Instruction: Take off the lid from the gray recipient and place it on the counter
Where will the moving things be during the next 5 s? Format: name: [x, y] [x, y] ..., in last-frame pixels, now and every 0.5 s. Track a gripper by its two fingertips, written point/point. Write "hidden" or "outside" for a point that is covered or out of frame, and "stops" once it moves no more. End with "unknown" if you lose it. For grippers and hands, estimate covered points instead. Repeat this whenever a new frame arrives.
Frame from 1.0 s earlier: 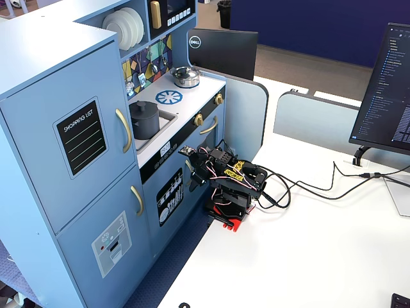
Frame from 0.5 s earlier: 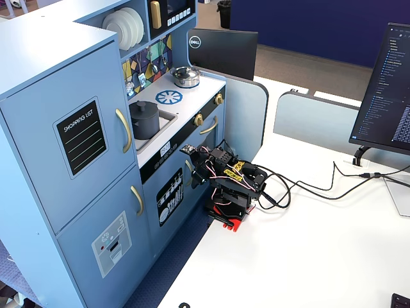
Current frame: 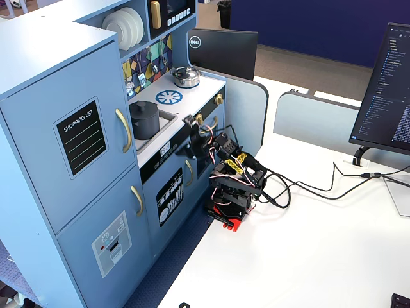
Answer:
gray pot lid: [143, 109] [143, 109] [143, 109] [143, 109] [143, 109] [148, 102] [163, 89] [181, 92] [182, 99] [181, 103] [181, 103]
black robot gripper: [175, 154]/[176, 153] [161, 139]/[162, 135] [147, 123]/[149, 116] [136, 111]/[138, 102] [135, 109]/[137, 103] [141, 101]/[143, 98] [158, 88]/[160, 85] [176, 90]/[180, 87] [176, 98]/[180, 95] [175, 103]/[180, 99] [170, 103]/[181, 98]

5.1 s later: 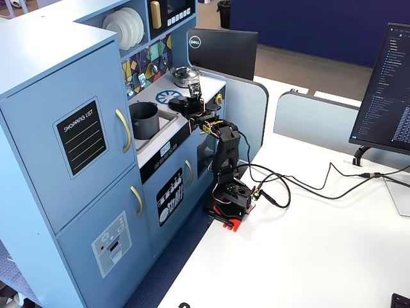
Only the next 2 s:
black robot gripper: [169, 103]/[181, 98] [171, 92]/[184, 93] [186, 130]/[190, 130] [189, 164]/[191, 164] [191, 192]/[192, 191]

